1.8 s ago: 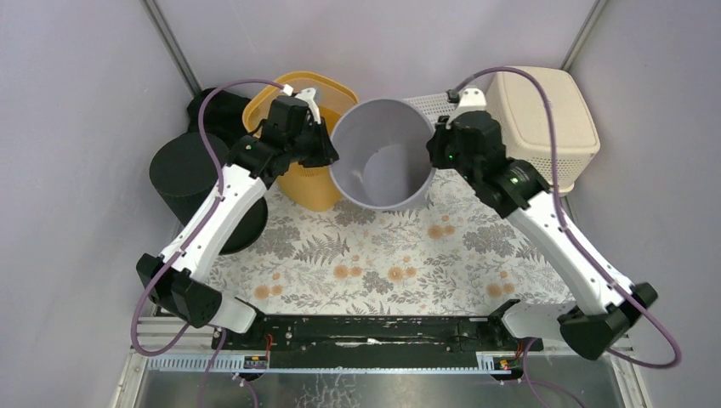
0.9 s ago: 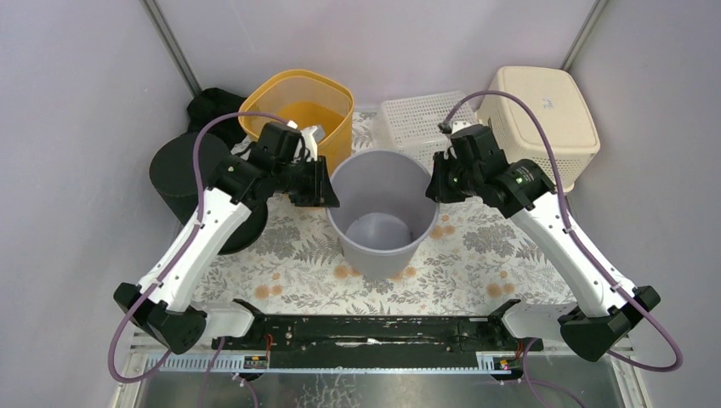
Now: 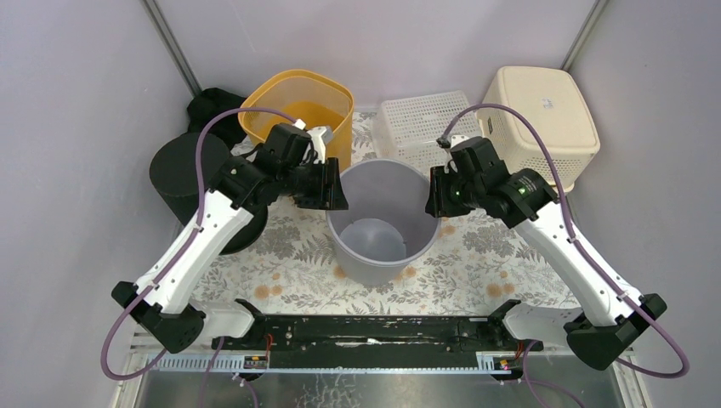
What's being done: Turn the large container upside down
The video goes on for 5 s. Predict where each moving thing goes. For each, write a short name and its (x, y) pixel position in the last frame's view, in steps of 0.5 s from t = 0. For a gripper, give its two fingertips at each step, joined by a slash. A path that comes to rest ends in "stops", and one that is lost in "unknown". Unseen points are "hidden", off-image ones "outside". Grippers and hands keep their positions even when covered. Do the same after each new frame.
grey plastic bin: (383, 220) (376, 220) (374, 220) (374, 220) (360, 215) (392, 206) (421, 201) (478, 190) (519, 215) (542, 224) (533, 232)
robot's left gripper: (331, 206)/(348, 207) (309, 180)/(341, 182) (381, 192)/(413, 200) (402, 208)/(435, 216) (415, 217)/(418, 218) (416, 201)/(418, 201) (406, 175)/(407, 175) (433, 164)/(433, 164) (471, 184)/(471, 183) (498, 190)/(497, 189) (498, 199)/(497, 198)
robot's right gripper: (426, 209)/(437, 208) (419, 205)/(438, 202) (449, 185)/(478, 186) (469, 193)/(499, 196) (474, 191)/(504, 194) (478, 170)/(509, 174) (496, 139)/(530, 145) (502, 131)/(535, 136) (493, 132)/(525, 136) (484, 132)/(516, 135) (474, 138)/(505, 140)

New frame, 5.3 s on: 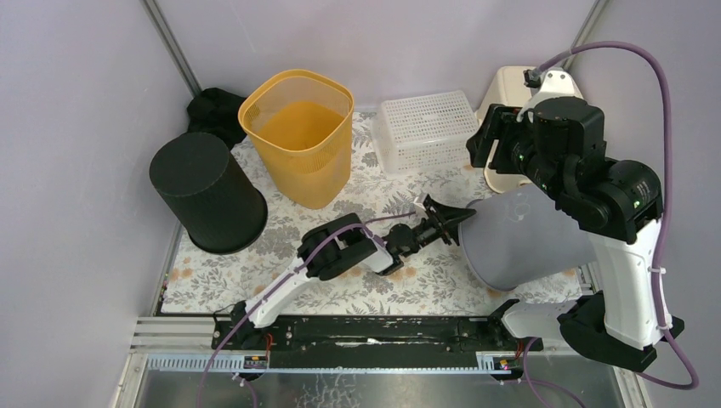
grey plastic bin: (527, 237) (511, 234) (502, 235) (498, 236) (492, 235) (482, 233) (470, 231) (464, 229) (464, 228) (469, 226) (477, 222)
robot's left gripper: (475, 216)/(470, 204) (455, 217)/(451, 205) (448, 218)/(446, 207) (442, 219)/(442, 208) (430, 218)/(433, 207) (420, 216)/(430, 204) (405, 220)/(420, 208) (398, 211)/(414, 200) (347, 226)/(367, 214) (316, 229)/(339, 217) (313, 231)/(338, 218)
robot's right gripper: (469, 141)/(500, 144) (464, 143)/(495, 145) (455, 154)/(485, 155) (449, 163)/(478, 163) (446, 164)/(475, 164) (442, 167)/(471, 167) (435, 176)/(462, 175) (423, 196)/(445, 193) (405, 202)/(426, 198) (392, 237)/(413, 229) (401, 252)/(422, 244)

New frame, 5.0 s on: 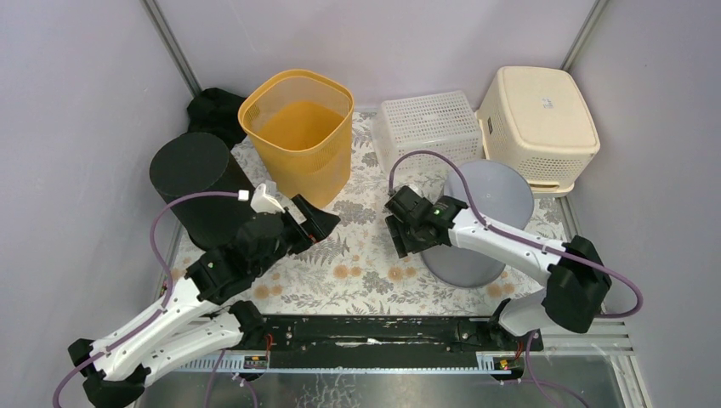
grey plastic bin: (478, 222) (512, 215) (533, 212) stops
robot's left gripper: (313, 231)/(338, 218) (313, 231)/(337, 218) (312, 232)/(336, 219) (317, 233)/(342, 221) (321, 232)/(346, 221) (321, 232)/(346, 221) (320, 233)/(345, 222) (320, 234)/(345, 222) (320, 234)/(345, 223) (320, 235)/(345, 223) (307, 172)/(336, 156)
robot's right gripper: (402, 252)/(423, 244) (428, 233)/(450, 233) (445, 224)/(468, 230) (442, 218)/(466, 224) (438, 216)/(462, 222) (435, 217)/(459, 223) (433, 217)/(456, 223) (432, 216)/(456, 222) (427, 217)/(457, 225) stops

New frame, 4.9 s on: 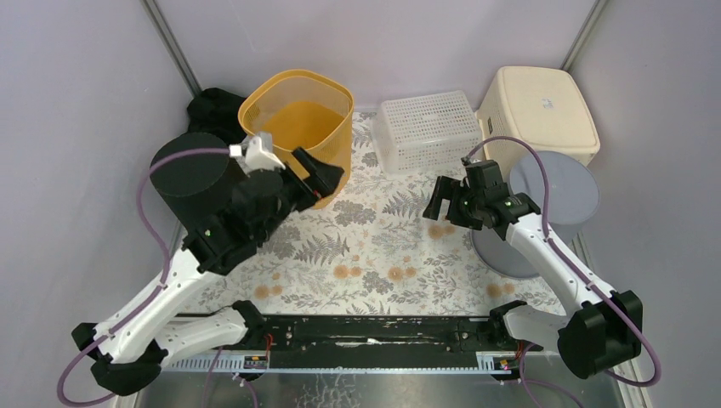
grey plastic bin: (535, 213) (537, 214) (538, 214) (565, 219) (571, 220) stops
robot's left gripper: (313, 184)/(341, 169) (285, 144)/(316, 125) (281, 148)/(312, 129) (274, 159)/(305, 140) (258, 172)/(288, 153) (267, 192)/(295, 172) (268, 195)/(296, 174) (264, 197)/(290, 176) (268, 197)/(295, 176) (267, 190)/(294, 169) (261, 170)/(286, 145)
robot's right gripper: (424, 214)/(453, 222) (422, 212)/(451, 220) (441, 208)/(471, 218) (461, 198)/(489, 214) (414, 187)/(444, 194) (394, 222)/(425, 221) (395, 228)/(425, 228) (395, 232)/(425, 232) (375, 258)/(404, 252) (368, 276)/(397, 268) (365, 276)/(395, 269)

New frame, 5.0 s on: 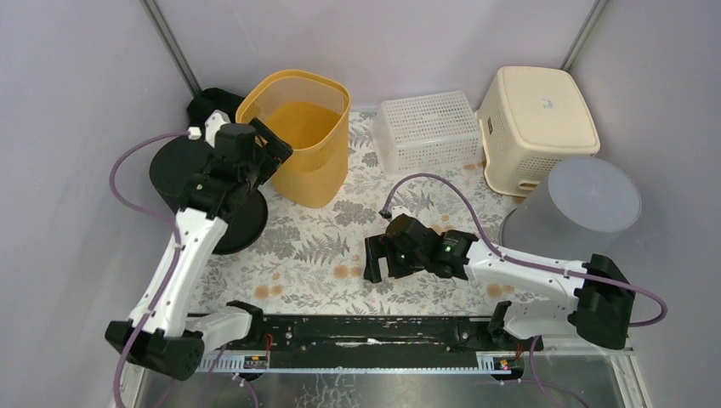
yellow plastic basket: (295, 137) (295, 137) (295, 137) (308, 141) (332, 151) (344, 168) (364, 188) (385, 201) (391, 205) (397, 208) (397, 208)
robot's left gripper: (261, 170)/(286, 144) (269, 166)/(290, 138) (270, 166)/(288, 141) (274, 155)/(284, 143) (282, 153)/(284, 151) (291, 160)/(294, 158) (318, 189)/(320, 188) (330, 206)/(342, 203) (334, 206)/(358, 201) (313, 204)/(344, 197) (260, 203)/(289, 181)
robot's right gripper: (365, 275)/(394, 268) (366, 271)/(395, 264) (368, 272)/(397, 264) (369, 273)/(398, 265) (368, 270)/(397, 261) (373, 245)/(403, 236) (383, 234)/(415, 224) (398, 234)/(432, 224) (406, 235)/(437, 224) (408, 235)/(434, 222) (400, 235)/(428, 222)

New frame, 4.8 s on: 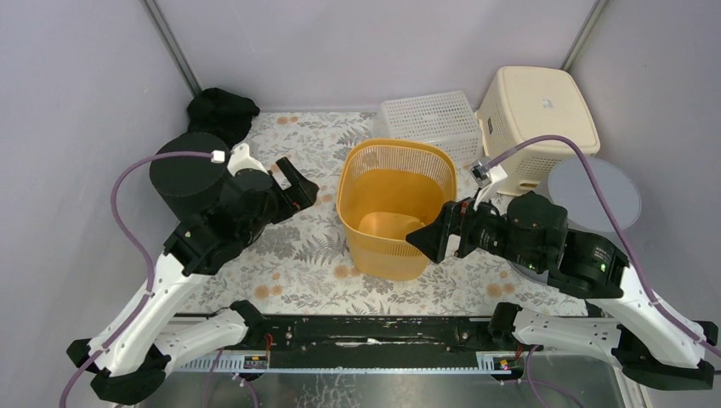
black round bin: (207, 192) (207, 192) (207, 192) (207, 191) (207, 190) (208, 189) (209, 186) (210, 184) (211, 184) (212, 184) (215, 175)
robot's left gripper: (283, 200)/(315, 185) (237, 195)/(260, 168) (189, 172)/(208, 136) (164, 215)/(180, 175) (166, 227)/(181, 187) (186, 233)/(202, 198) (224, 203)/(245, 176) (252, 179)/(276, 159) (206, 163)/(234, 134) (137, 202)/(161, 166) (156, 214)/(174, 180)
robot's right gripper: (405, 235)/(432, 222) (396, 235)/(425, 223) (392, 237)/(420, 224) (381, 243)/(409, 227) (385, 244)/(412, 227) (388, 243)/(415, 226) stops

